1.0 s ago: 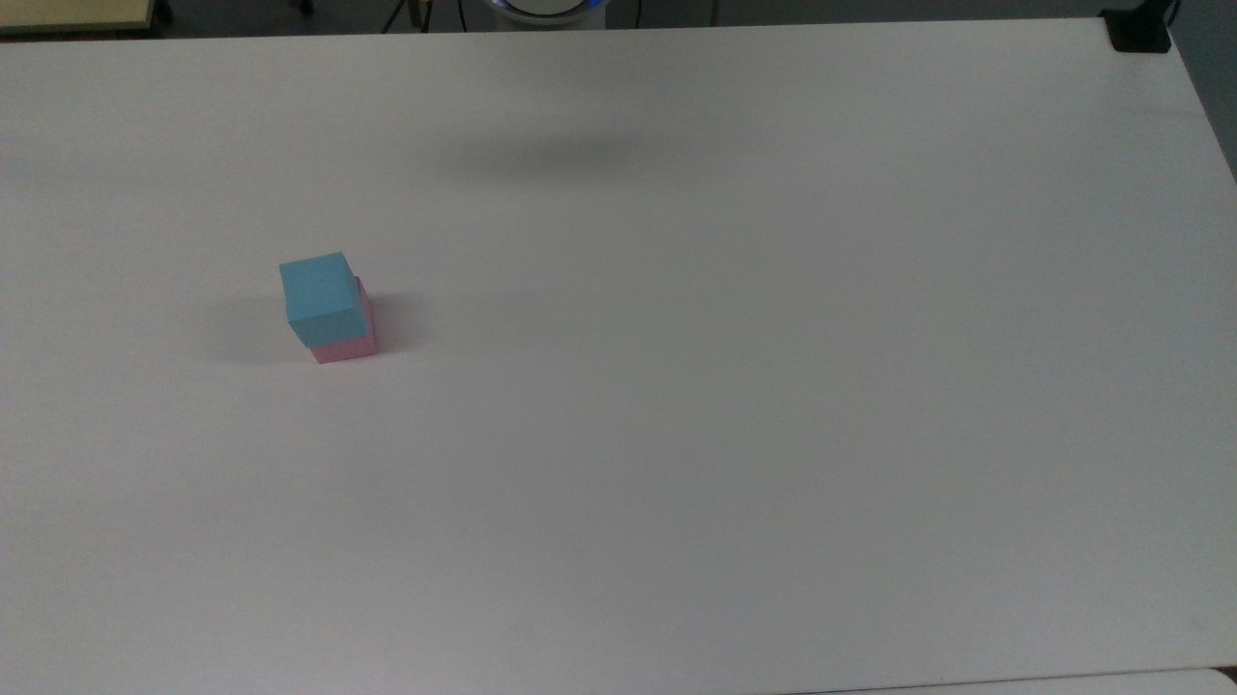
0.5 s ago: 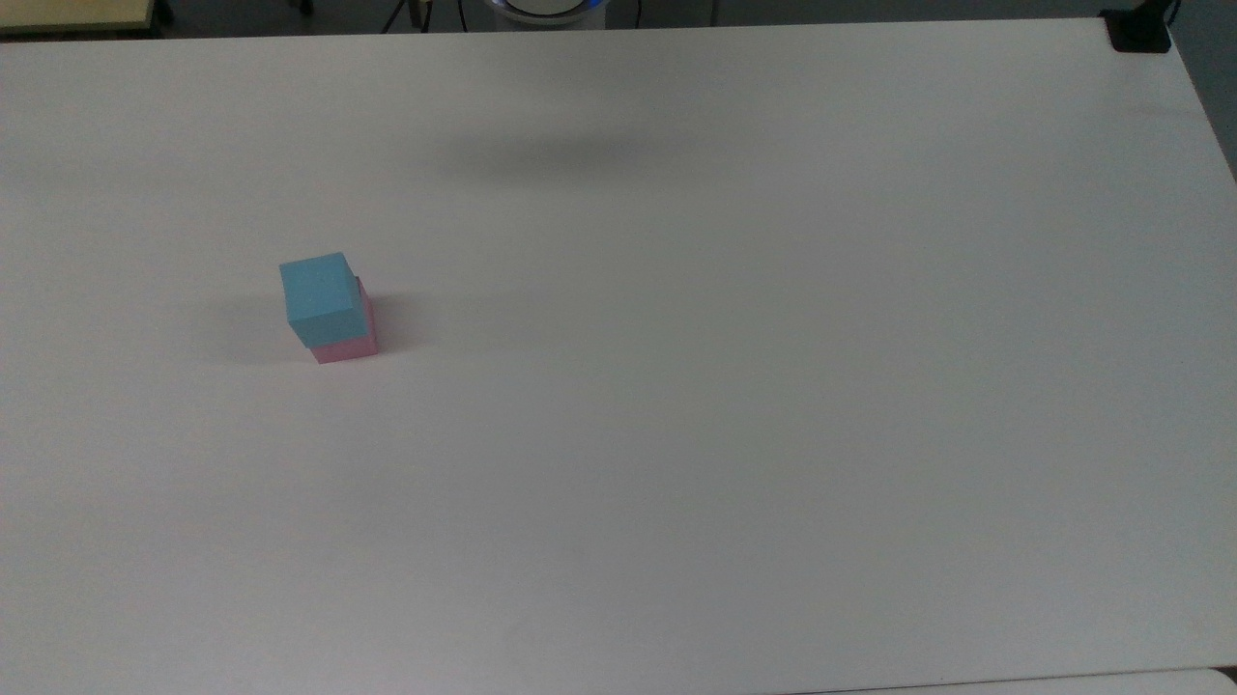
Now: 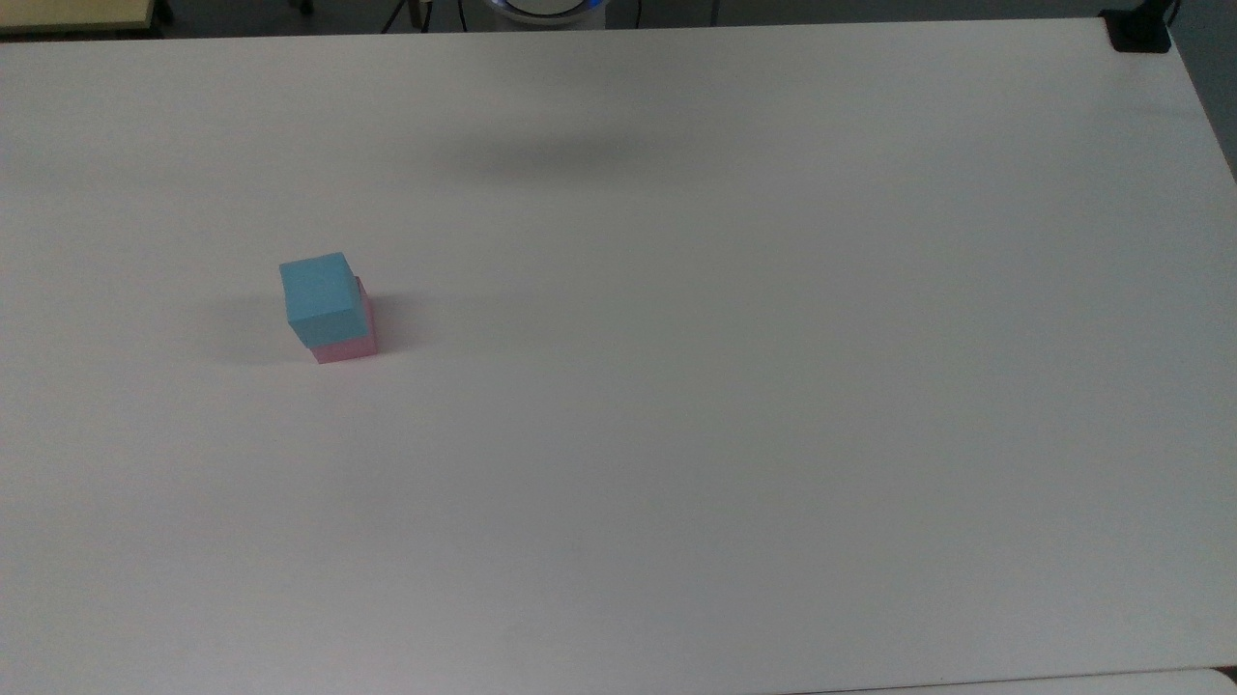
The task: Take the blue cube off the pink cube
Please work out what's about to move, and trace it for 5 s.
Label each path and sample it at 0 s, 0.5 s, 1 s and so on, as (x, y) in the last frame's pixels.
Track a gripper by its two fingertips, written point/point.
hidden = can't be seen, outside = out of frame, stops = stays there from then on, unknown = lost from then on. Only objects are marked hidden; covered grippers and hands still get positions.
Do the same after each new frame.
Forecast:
blue cube: (325, 299) (325, 299) (325, 299) (325, 299) (325, 299) (337, 298) (322, 266) (335, 175) (325, 145) (318, 146) (306, 149)
gripper: outside/(407, 16) (228, 17)/(340, 24) (174, 143)/(282, 136) (228, 247)/(324, 242) (255, 266)/(350, 261) (302, 289)/(373, 288) (290, 269)/(342, 270) (310, 165)/(358, 167) (297, 113)/(341, 111) (300, 145)/(344, 144) (265, 132)/(343, 132)

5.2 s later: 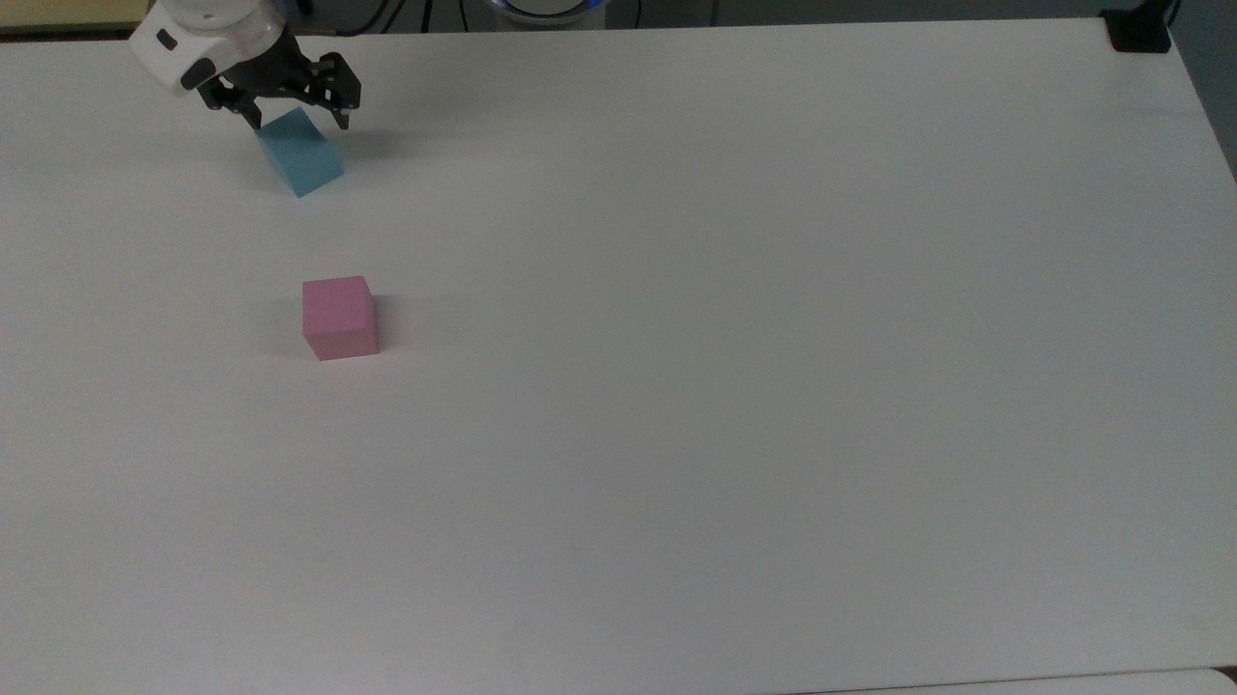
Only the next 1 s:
gripper: (263, 123)/(342, 122) outside outside

